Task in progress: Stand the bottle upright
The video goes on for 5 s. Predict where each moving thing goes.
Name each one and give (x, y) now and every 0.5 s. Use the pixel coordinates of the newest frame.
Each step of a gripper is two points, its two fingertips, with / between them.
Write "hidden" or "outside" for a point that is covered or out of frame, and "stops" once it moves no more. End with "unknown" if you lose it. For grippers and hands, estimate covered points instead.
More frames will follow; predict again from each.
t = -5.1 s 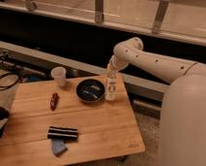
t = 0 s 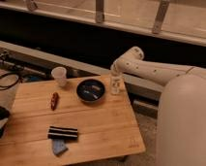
robot's right gripper: (113, 70)/(118, 69) (112, 71)/(118, 69) (115, 70)/(116, 70) (115, 70)/(116, 70) (114, 67)/(118, 66) (112, 67)/(118, 65) (114, 66)/(116, 65) (114, 65)/(115, 65) (113, 66)/(116, 65) (115, 67)/(116, 67) (107, 72)/(118, 67)

